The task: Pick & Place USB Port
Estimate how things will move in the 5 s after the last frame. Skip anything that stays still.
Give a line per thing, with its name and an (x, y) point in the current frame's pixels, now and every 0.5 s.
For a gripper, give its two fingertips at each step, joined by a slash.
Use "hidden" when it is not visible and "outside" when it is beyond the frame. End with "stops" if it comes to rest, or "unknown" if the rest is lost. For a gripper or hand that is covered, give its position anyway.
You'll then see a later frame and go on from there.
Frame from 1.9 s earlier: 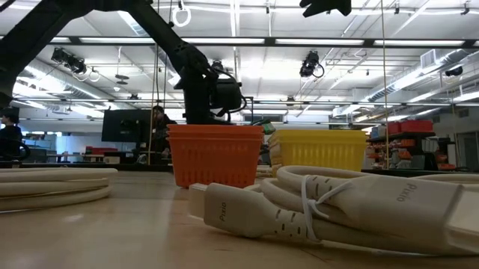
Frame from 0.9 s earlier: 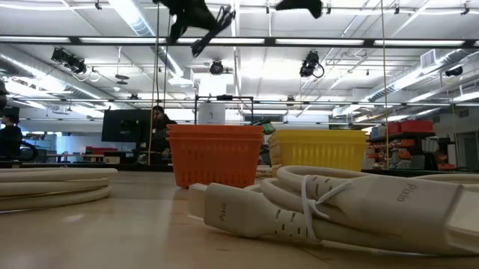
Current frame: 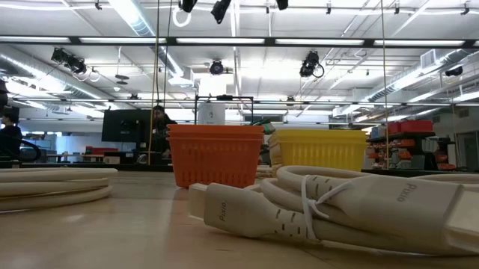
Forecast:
black bundled cable: (225, 4) (226, 2) (236, 4) (245, 10) (240, 22) (237, 40) (243, 61) (249, 85) (248, 90) (244, 87) (241, 102)
robot's left gripper: outside outside outside outside (218, 9)/(219, 8) (218, 9)/(219, 8) (218, 9)/(220, 7) (221, 5)/(222, 3) stops
robot's right gripper: outside outside outside outside outside/(236, 0) (239, 30)/(239, 30) (239, 48)/(239, 48) (245, 72)/(245, 73) (241, 71)/(241, 72) (239, 73)/(241, 78) (238, 70)/(242, 82)

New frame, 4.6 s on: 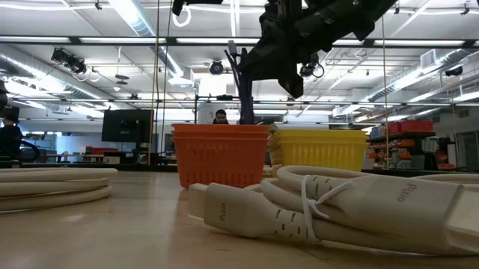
black bundled cable: (243, 87) (240, 106) (237, 126) stops
thin black coiled cable: hidden hidden hidden hidden hidden hidden hidden hidden hidden (123, 146) (201, 63)
robot's left gripper: (222, 2)/outside (222, 2)/outside (222, 2)/outside (201, 35)/(202, 34) (85, 90)/(85, 88) (51, 140)/(66, 139) (67, 146)/(89, 146) (56, 162)/(78, 166) (61, 179)/(75, 182) (109, 164)/(111, 164) (214, 50)/(215, 49)
robot's right gripper: (239, 72)/(241, 80) (238, 72)/(242, 83) (237, 74)/(240, 85) (230, 34)/(232, 46) (258, 21)/(259, 31) (267, 19)/(268, 29) (272, 18)/(271, 27) (285, 5)/(283, 14) (291, 1)/(290, 10) (291, 8)/(291, 16) outside/(268, 5)

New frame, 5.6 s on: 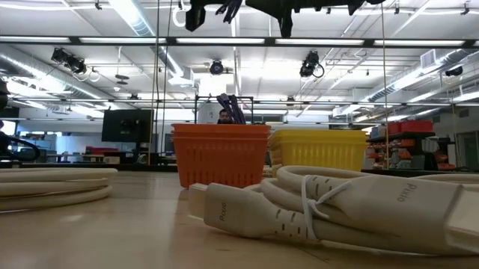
thin black coiled cable: (232, 6) (234, 2) (237, 7) (235, 16) (231, 27) (231, 22) (234, 24) (235, 34) (223, 70) (227, 87) (233, 110)
robot's left gripper: (239, 1)/outside outside (245, 3)/outside (232, 29)/(233, 25) (228, 33)/(230, 30) (232, 26)/(233, 22) (225, 42)/(234, 26) (214, 55)/(223, 42) stops
robot's right gripper: outside/(246, 3) outside outside (249, 17)/(249, 17) (250, 21)/(250, 21) (250, 19)/(250, 19) (248, 11)/(248, 11) (247, 16)/(247, 16) (232, 50)/(232, 50) (235, 70)/(235, 70) (241, 82)/(241, 83)

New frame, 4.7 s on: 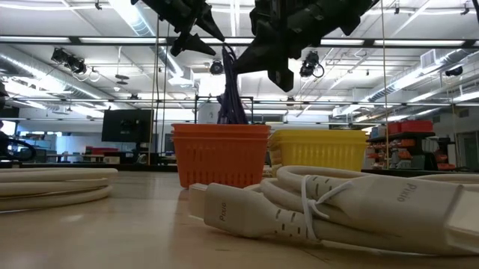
thin black coiled cable: (231, 91) (234, 123) (235, 129) stops
robot's right gripper: (235, 71)/(235, 71) (238, 75)/(239, 82) (231, 60)/(233, 72) (258, 80)/(262, 89) (271, 99)/(277, 105) (314, 146)/(312, 144) (311, 146)/(307, 146) (286, 149)/(284, 149) (283, 154)/(282, 155) (276, 163)/(276, 164) (272, 162)/(272, 163)

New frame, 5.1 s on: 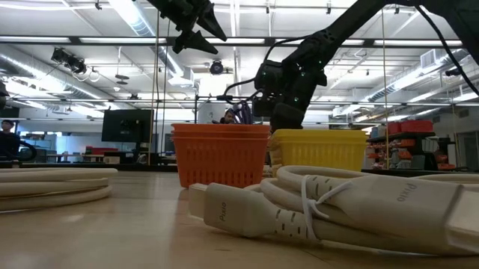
white coiled cable: (275, 171) (275, 171) (276, 167) (277, 162) (258, 121) (241, 58) (262, 74) (283, 94) (296, 105) (286, 122) (278, 134)
robot's left gripper: (218, 52)/(226, 40) (217, 53)/(226, 40) (217, 53)/(225, 41) (216, 54)/(225, 42) (216, 54)/(225, 42) (211, 59)/(219, 49) (211, 59)/(219, 48) (212, 58)/(220, 46) (215, 55)/(223, 42) stops
robot's right gripper: (271, 161)/(271, 163) (265, 161)/(266, 161) (273, 179)/(273, 179) (282, 174)/(282, 174) (263, 125)/(264, 126) (243, 46)/(243, 48) (273, 61)/(273, 63) (286, 77)/(286, 80) (288, 82)/(289, 84) (287, 76)/(289, 89) (283, 75)/(285, 88)

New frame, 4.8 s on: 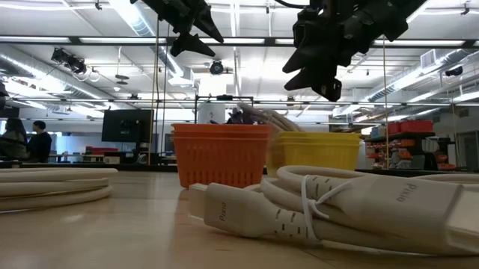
white coiled cable: (453, 185) (453, 185) (453, 185) (453, 185) (453, 185) (453, 185) (443, 160) (408, 64) (347, 16) (325, 9) (315, 8)
robot's left gripper: (215, 55)/(223, 42) (216, 54)/(223, 40) (218, 51)/(225, 37) (220, 48)/(226, 32) (220, 45)/(226, 28) (221, 42)/(227, 25) (220, 44)/(227, 27) (221, 43)/(228, 26) (246, 14)/outside (282, 0)/outside outside
robot's right gripper: (284, 73)/(286, 89) (302, 94)/(304, 104) (396, 86)/(394, 103) (460, 97)/(455, 124) outside outside (468, 181)/(468, 182) (394, 52)/(394, 53) outside outside outside

